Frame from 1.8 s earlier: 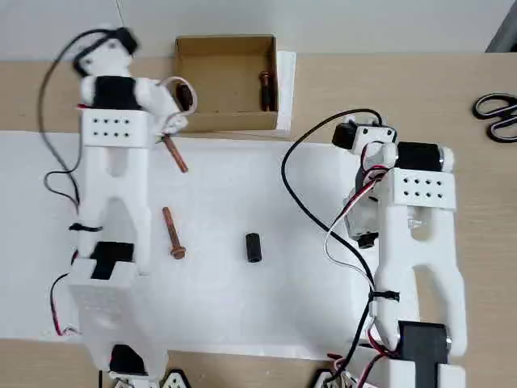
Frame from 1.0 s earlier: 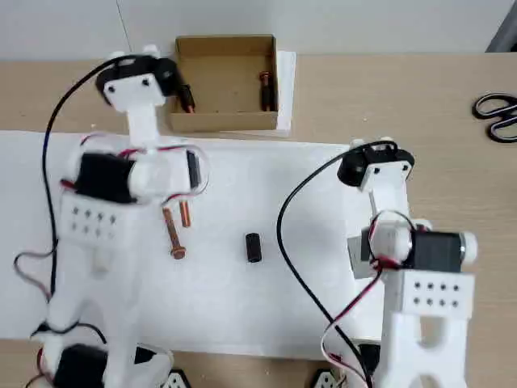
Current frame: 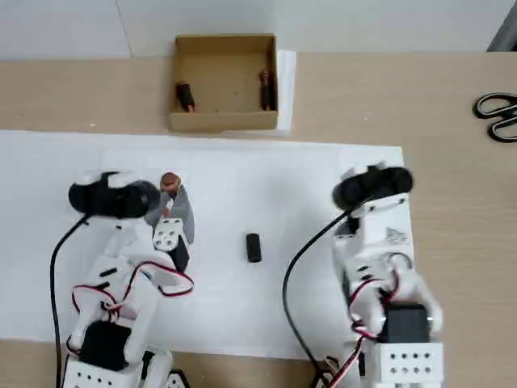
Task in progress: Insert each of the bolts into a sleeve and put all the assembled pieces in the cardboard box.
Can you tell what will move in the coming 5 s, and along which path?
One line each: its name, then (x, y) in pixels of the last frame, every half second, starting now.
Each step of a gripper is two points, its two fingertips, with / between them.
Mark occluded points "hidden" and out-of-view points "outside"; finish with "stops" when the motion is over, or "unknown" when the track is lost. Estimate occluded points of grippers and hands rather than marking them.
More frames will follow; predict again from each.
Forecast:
copper bolt: (177, 198) (186, 197) (197, 189) (213, 201) (228, 216) (231, 220) (228, 219) (223, 216) (231, 230) (233, 242) (234, 242)
black sleeve: (346, 232) (276, 241) (249, 241) (246, 241) (245, 241) (244, 242) (242, 242) (239, 242) (242, 243) hidden hidden
left gripper: (165, 190)/(179, 184) (170, 188)/(185, 182) (178, 181)/(195, 173) (195, 192)/(213, 187) (211, 204)/(229, 203) (213, 207)/(232, 205) (210, 206)/(230, 204) (205, 203)/(225, 200) (216, 218)/(235, 217) (220, 231)/(239, 232) (220, 232)/(239, 233)
right gripper: (338, 236)/(355, 230) (268, 245)/(285, 237) (242, 247)/(258, 237) (238, 247)/(254, 237) (238, 248)/(254, 237) (238, 248)/(252, 237) (235, 248)/(250, 237) (232, 249)/(247, 237) stops

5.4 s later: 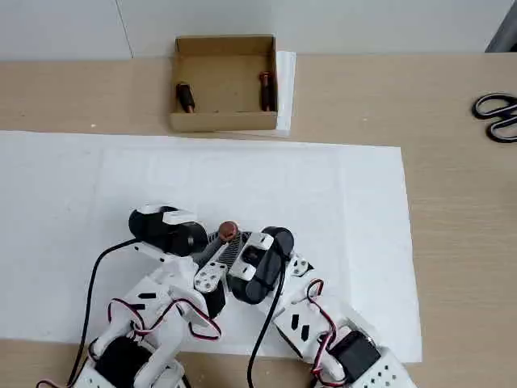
copper bolt: (234, 242) (236, 244) (238, 246) (238, 247) (258, 231) (304, 201) (317, 137) (292, 62) hidden hidden (244, 86)
black sleeve: hidden hidden hidden hidden (258, 236) (301, 207) (316, 141) (291, 66) hidden hidden (248, 100)
left gripper: (220, 232)/(240, 233) (222, 230)/(245, 233) (224, 228)/(250, 234) (220, 218)/(250, 225) (154, 200)/(161, 200) (133, 209)/(140, 209) (109, 213)/(116, 213) (104, 217)/(112, 217) (105, 219)/(113, 219) (105, 223)/(113, 224) (105, 224)/(113, 225)
right gripper: (232, 252)/(246, 240) (233, 253)/(247, 241) (233, 254)/(248, 242) (233, 255)/(247, 242) (250, 242)/(267, 232) (293, 212)/(309, 203) (307, 145)/(325, 139) (275, 69)/(292, 63) (238, 64)/(255, 58) (230, 70)/(248, 63) (238, 69)/(261, 62)

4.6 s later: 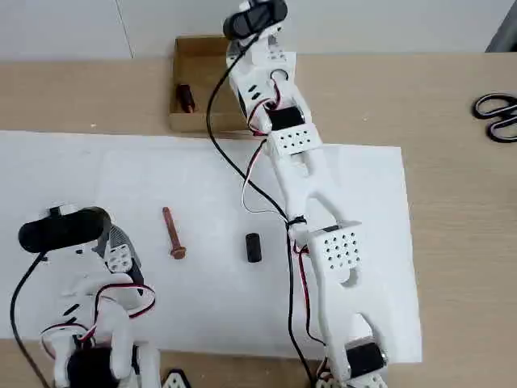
right gripper: (230, 71)/(248, 65) (240, 69)/(264, 61) (248, 99)/(273, 93) (244, 133)/(270, 127) (266, 209)/(294, 208) (249, 241)/(277, 239) (233, 252)/(263, 246) (226, 256)/(262, 245) (228, 257)/(263, 245) (232, 256)/(261, 244) (236, 255)/(260, 243)

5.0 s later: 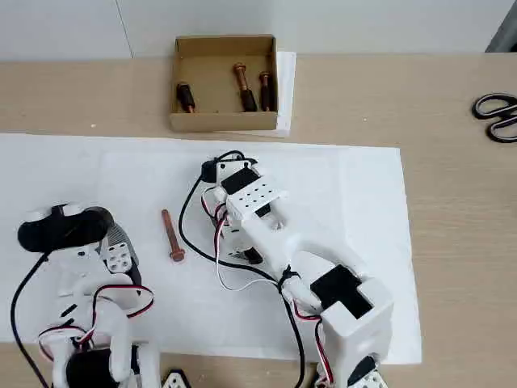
copper bolt: (172, 236) (163, 238) stops
black sleeve: (250, 251) (250, 252) (246, 237) (299, 226) (330, 243) (344, 252) (345, 250) stops
left gripper: (106, 221)/(114, 221) (106, 221)/(114, 221) (103, 218)/(111, 218) (91, 202)/(99, 200) (89, 176)/(99, 175) (122, 199)/(138, 198) (134, 215)/(156, 208) (140, 226)/(166, 216) (143, 235)/(171, 224) (145, 245)/(177, 232) (146, 257)/(175, 246)
right gripper: (236, 255)/(260, 243) (240, 254)/(257, 246) (236, 238)/(254, 231) (289, 225)/(308, 222) (322, 238)/(340, 241) (335, 247)/(353, 251) (336, 246)/(355, 250) stops

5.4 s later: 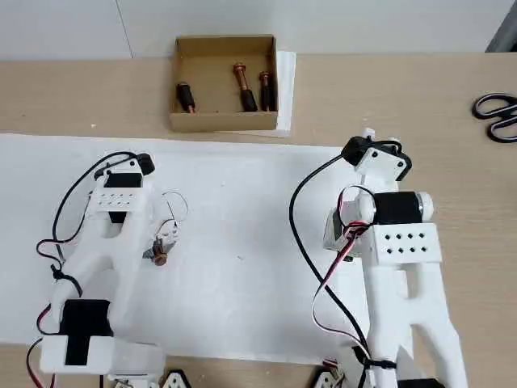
copper bolt: (153, 241) (145, 213) (132, 222) (132, 219) (138, 215) (146, 210) stops
black sleeve: (347, 250) (347, 250) (347, 250) (349, 255) (351, 259) (351, 256) (351, 253) (351, 253) (351, 253) (354, 253) (368, 254)
left gripper: (148, 256)/(162, 249) (141, 231)/(154, 222) (135, 239)/(148, 228) (138, 234)/(150, 222) (143, 224)/(161, 202) (158, 212)/(204, 171) (149, 185)/(183, 187) (116, 183)/(146, 188) (108, 175)/(128, 196) (128, 186)/(134, 214) (134, 193)/(137, 222)
right gripper: (338, 245)/(357, 249) (338, 245)/(357, 249) (338, 245)/(357, 249) (340, 250)/(359, 254) (343, 254)/(361, 258) (343, 251)/(361, 255) (343, 248)/(361, 252) (343, 248)/(361, 252) (343, 248)/(361, 252) (345, 248)/(364, 253) (360, 249)/(378, 254)

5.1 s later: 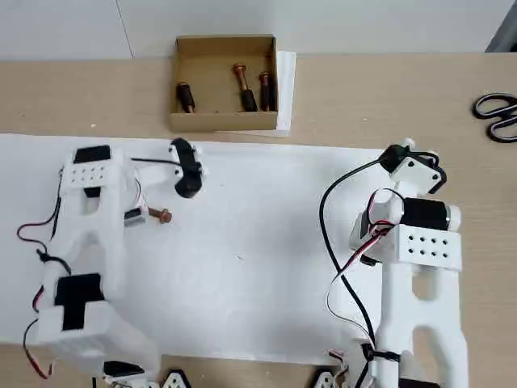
copper bolt: (146, 210) (146, 210) (148, 212) (147, 210) (147, 209) hidden hidden (118, 170) (119, 186) (122, 213) (162, 221)
black sleeve: (371, 255) (371, 255) (371, 255) (371, 255) (371, 255) (370, 253) (367, 249) (364, 245) (348, 243) (324, 242) (293, 238)
left gripper: (135, 194)/(138, 223) (139, 196)/(141, 222) (153, 203)/(153, 227) (157, 204)/(155, 221) (156, 192)/(156, 204) (146, 171)/(150, 180) (130, 166)/(138, 169) (115, 161)/(125, 159) (109, 175)/(122, 169) (109, 202)/(124, 193) (143, 210)/(160, 201)
right gripper: (363, 249)/(380, 255) (363, 249)/(380, 255) (363, 249)/(380, 255) (363, 249)/(380, 255) (363, 249)/(380, 255) (361, 249)/(379, 254) (358, 248)/(376, 251) (354, 248)/(374, 248) (339, 247)/(358, 245) (316, 247)/(333, 241) (285, 243)/(302, 234)

